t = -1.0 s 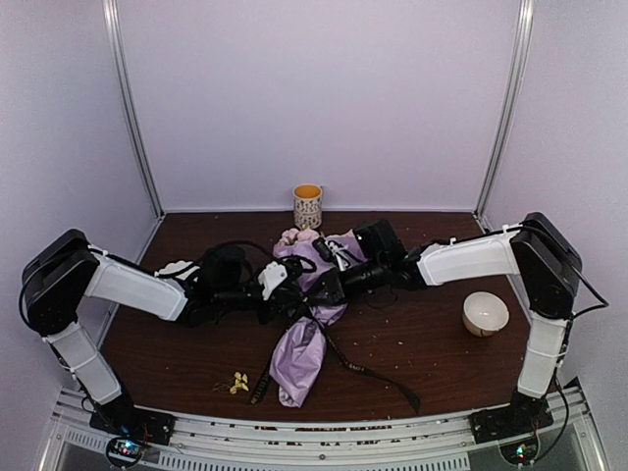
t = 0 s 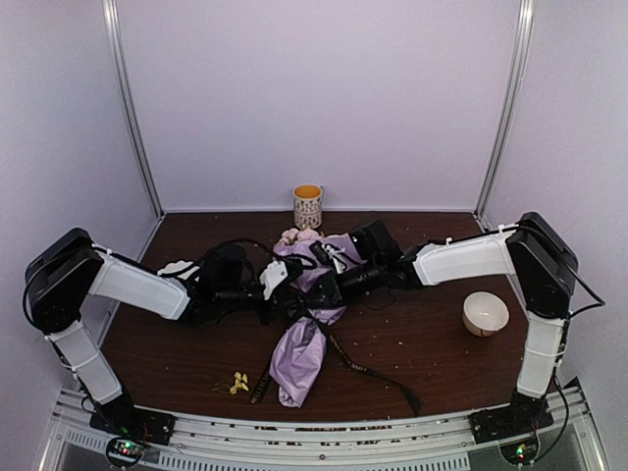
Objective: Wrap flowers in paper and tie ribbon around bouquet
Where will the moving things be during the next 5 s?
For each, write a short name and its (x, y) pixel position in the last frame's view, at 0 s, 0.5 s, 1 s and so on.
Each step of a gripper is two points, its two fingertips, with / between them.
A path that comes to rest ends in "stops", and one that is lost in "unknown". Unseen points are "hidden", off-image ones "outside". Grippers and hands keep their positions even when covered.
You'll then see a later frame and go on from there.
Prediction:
black printed ribbon: (325, 346) (324, 345) (324, 345) (323, 344) (322, 342) (321, 341) (321, 340) (318, 334) stops
robot's left gripper: (304, 297)/(304, 297) (302, 296)/(302, 296) (298, 291)/(302, 305) (300, 295)/(301, 301) (278, 295)/(288, 316) (268, 318)/(278, 337) (270, 325)/(270, 325) (260, 322)/(260, 322) (267, 310)/(267, 310) (252, 322)/(252, 322) (253, 322)/(253, 322)
robot's right gripper: (302, 303)/(308, 302) (305, 301)/(305, 301) (311, 298)/(311, 298) (316, 298)/(316, 298) (321, 290)/(321, 290) (323, 291)/(324, 290) (328, 289)/(328, 289) (338, 282)/(338, 282) (319, 279)/(319, 279) (390, 327)/(390, 327) (398, 323)/(398, 323)

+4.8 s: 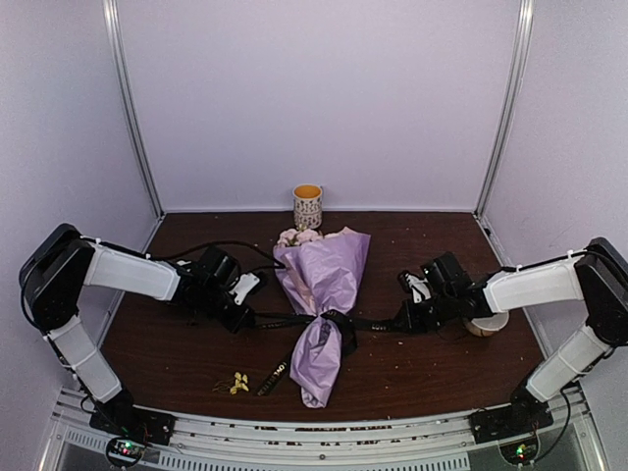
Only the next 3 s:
robot's left gripper: (252, 322)/(252, 322) (255, 321)/(255, 321) (257, 321)/(257, 321) (247, 309)/(263, 324) (230, 233)/(259, 260) (169, 216)/(203, 221) (135, 245)/(171, 249)
robot's right gripper: (393, 326)/(393, 326) (402, 324)/(402, 324) (405, 323)/(405, 323) (403, 321)/(422, 324) (422, 226)/(448, 225) (476, 207)/(506, 217) (494, 250)/(523, 264)

